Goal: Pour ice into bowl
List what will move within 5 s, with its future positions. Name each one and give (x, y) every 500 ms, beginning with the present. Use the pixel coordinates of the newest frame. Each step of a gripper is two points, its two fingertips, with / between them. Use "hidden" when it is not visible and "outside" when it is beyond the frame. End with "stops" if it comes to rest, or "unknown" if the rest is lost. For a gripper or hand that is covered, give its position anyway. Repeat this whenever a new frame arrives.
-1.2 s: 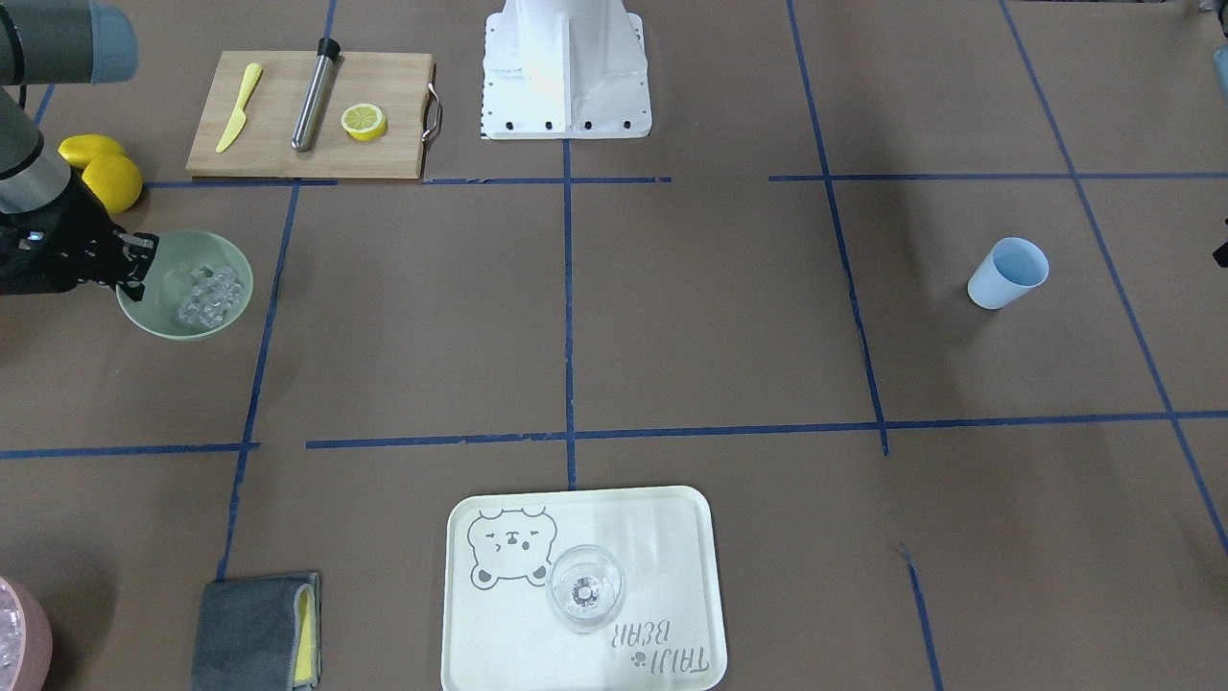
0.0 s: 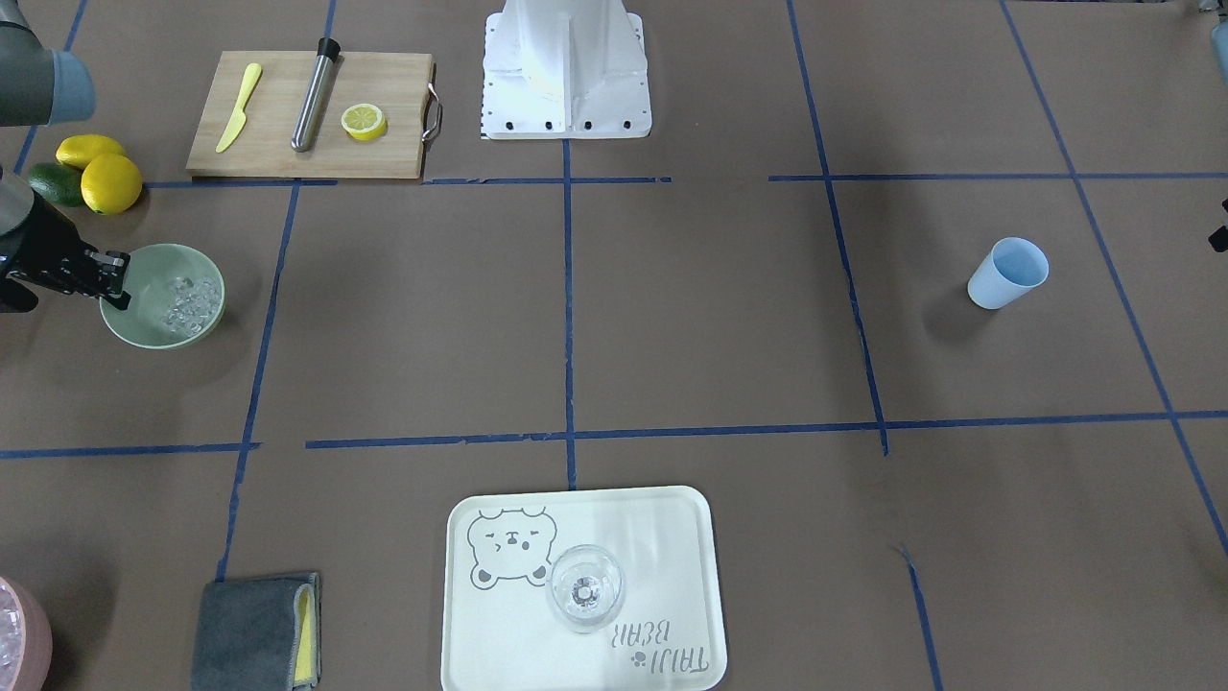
robot's left gripper: outside/(1218, 246) outside/(1218, 246) outside/(1218, 246) outside outside outside outside outside outside outside outside
robot's right gripper: (124, 304)/(120, 304) (122, 306)/(116, 305) (133, 304)/(90, 304) (64, 293)/outside outside outside outside outside outside outside outside

